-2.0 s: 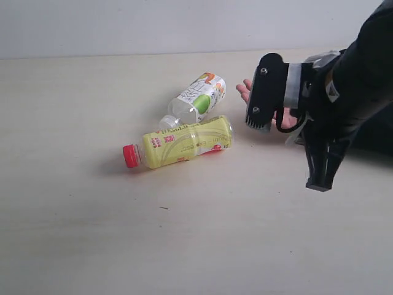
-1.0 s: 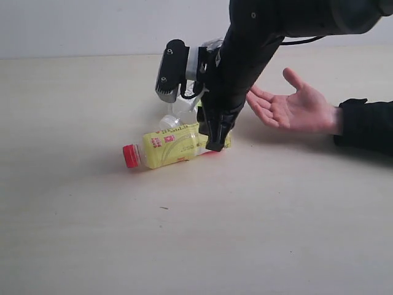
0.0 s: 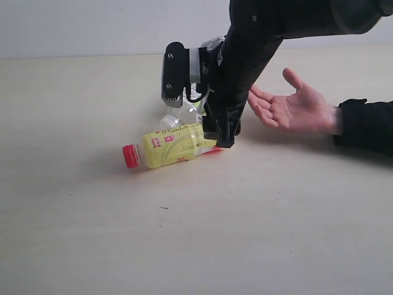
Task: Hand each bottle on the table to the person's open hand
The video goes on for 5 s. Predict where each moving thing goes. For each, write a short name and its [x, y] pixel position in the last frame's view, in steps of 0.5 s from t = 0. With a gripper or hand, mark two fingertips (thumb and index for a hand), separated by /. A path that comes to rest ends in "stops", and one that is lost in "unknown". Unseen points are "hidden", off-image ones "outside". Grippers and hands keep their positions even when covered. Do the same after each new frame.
yellow bottle with red cap: [181, 144] [181, 144] [181, 144] [182, 146] [183, 147] [188, 150] [211, 109] [290, 65] [296, 102] [292, 109] [291, 107]
robot's right gripper: [208, 139]/[209, 101] [207, 147]/[204, 108] [204, 158]/[200, 120] [204, 164]/[200, 129] [203, 166]/[200, 132] [209, 171]/[207, 142] [213, 143]/[212, 111] [293, 87]/[327, 68] [273, 124]/[307, 119] [273, 128]/[307, 125] [271, 120]/[308, 115]

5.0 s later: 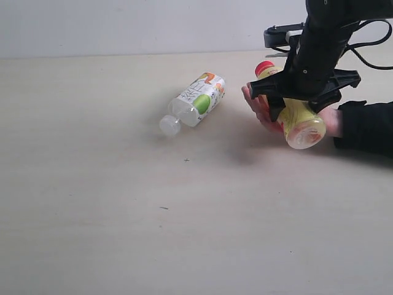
yellow bottle with red cap: [291, 107] [293, 108] [337, 50] hidden hidden hidden hidden hidden hidden hidden hidden
person's hand: [286, 73]/[249, 85] [296, 74]/[251, 83] [326, 16]/[288, 26] outside outside outside outside outside [287, 61]/[239, 88] [285, 65]/[239, 92] [282, 70]/[238, 96]
robot's right gripper: [271, 120]/[308, 115] [279, 104]/[317, 98] outside outside outside outside outside outside outside outside outside

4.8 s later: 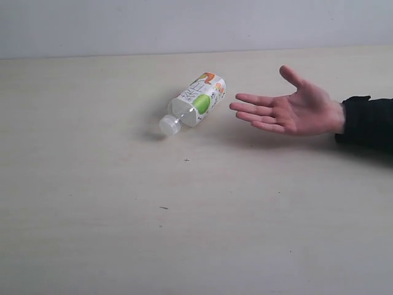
clear bottle with white fruit label: [195, 102] [195, 102] [195, 102] [195, 102] [195, 102] [195, 102] [195, 102] [195, 102] [196, 102] [197, 102] [224, 70]
robot's left gripper: outside outside outside outside [47, 38]/[48, 38] [116, 70]/[132, 76] [159, 74]/[189, 92] [191, 86]/[221, 107] [193, 98]/[222, 118] [195, 101]/[216, 117] [219, 74]/[248, 87]

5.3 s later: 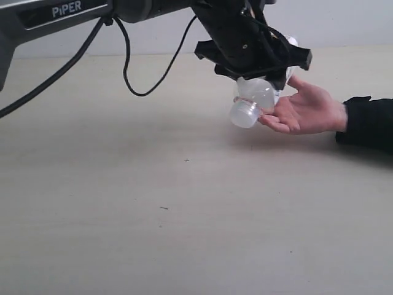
clear bottle with white fruit label: [266, 79] [306, 96] [315, 96] [307, 95] [288, 101] [287, 104] [284, 103] hidden hidden hidden hidden
person's hand: [283, 74]/[239, 92] [296, 53]/[240, 96] [293, 66]/[249, 98] [292, 66]/[248, 98] [294, 68]/[249, 101] [296, 67]/[251, 103] [296, 66]/[251, 103] outside outside outside outside
robot's left gripper: [257, 85]/[294, 92] [304, 112]/[346, 105] [320, 115]/[360, 100] [309, 116]/[348, 102] [292, 122]/[328, 108] [287, 126]/[332, 108] [285, 128]/[332, 110] [276, 113]/[325, 96] [267, 64]/[268, 64] [160, 102]/[160, 102] [16, 126]/[16, 126]

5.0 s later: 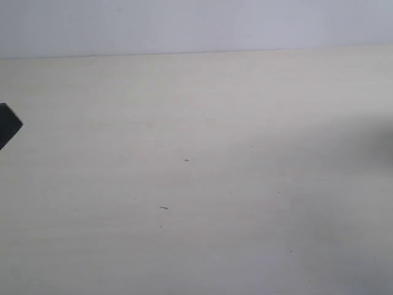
robot's left gripper: [24, 122]/[24, 122] outside outside outside outside outside outside outside outside outside outside

